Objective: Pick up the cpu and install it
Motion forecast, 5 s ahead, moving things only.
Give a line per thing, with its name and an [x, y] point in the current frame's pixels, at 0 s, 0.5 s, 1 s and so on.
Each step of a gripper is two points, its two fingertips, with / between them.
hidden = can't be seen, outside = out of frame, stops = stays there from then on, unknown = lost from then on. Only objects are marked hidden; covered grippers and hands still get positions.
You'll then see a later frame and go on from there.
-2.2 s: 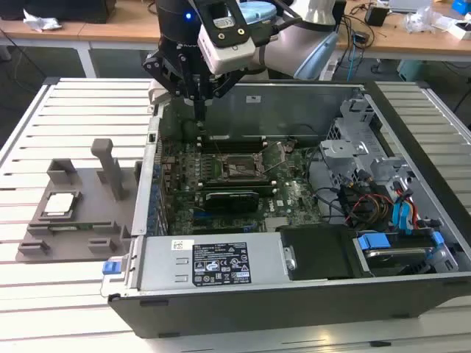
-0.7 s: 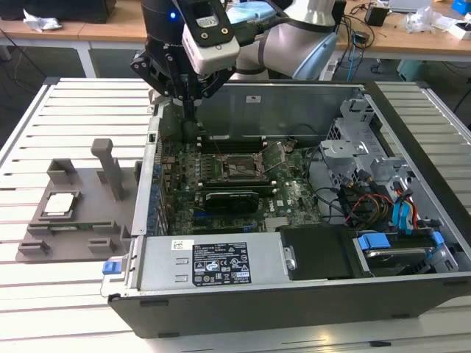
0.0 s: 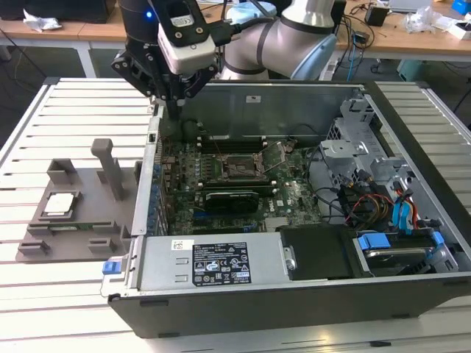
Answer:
gripper: [179, 121]/[179, 121] [174, 121]/[173, 121] [170, 121]/[169, 121] [163, 121]/[162, 121] [158, 121]/[157, 121] [149, 121]/[149, 121] [144, 121]/[144, 121] [137, 121]/[137, 121] [131, 121]/[131, 121] [126, 121]/[126, 121] [122, 121]/[121, 121]

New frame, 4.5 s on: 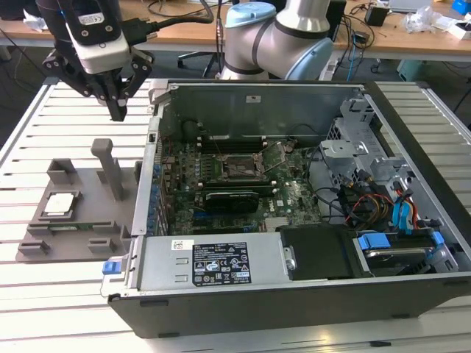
gripper: [126, 121]/[126, 121] [122, 121]/[121, 121] [118, 121]/[117, 121] [111, 121]/[111, 121] [106, 121]/[106, 121] [102, 121]/[101, 121] [96, 122]/[96, 121] [90, 122]/[90, 122] [85, 122]/[84, 122] [79, 122]/[79, 122] [75, 122]/[75, 122]

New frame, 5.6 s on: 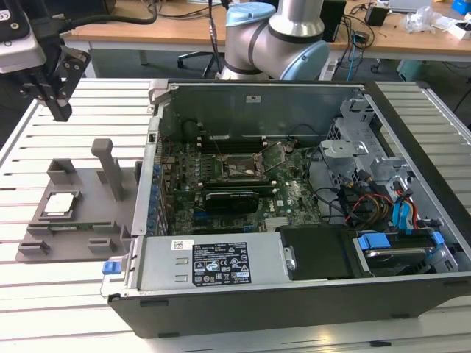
gripper: [69, 122]/[68, 122] [61, 122]/[60, 122] [56, 122]/[56, 122] [52, 122]/[51, 122] [48, 122]/[47, 122] [44, 122]/[43, 122] [38, 122]/[37, 122] [33, 122]/[32, 122] [28, 122]/[28, 122] [21, 122]/[21, 122] [16, 122]/[16, 122]

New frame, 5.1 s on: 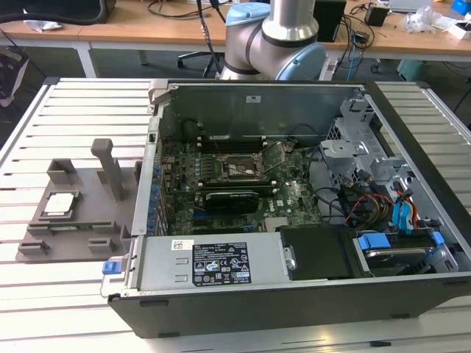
gripper: [15, 122]/[15, 122] [11, 122]/[10, 122] [6, 122]/[6, 122] [2, 122]/[2, 122] outside outside outside stops

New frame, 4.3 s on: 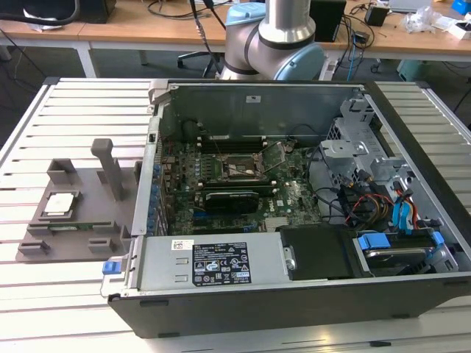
gripper: outside outside outside outside [5, 121]/outside [4, 125]/outside [7, 127]/outside [9, 130]/outside [12, 134]/outside [16, 141]/outside [21, 147]/outside

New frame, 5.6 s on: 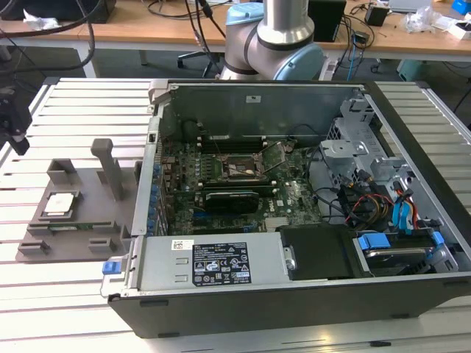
gripper: [27, 156]/outside [30, 161]/outside [33, 165]/outside [36, 170]/outside [39, 174]/[1, 175] [42, 179]/[5, 180] [45, 183]/[9, 184] [48, 187]/[12, 188] [51, 191]/[16, 192] [53, 194]/[18, 195] [55, 197]/[21, 198]

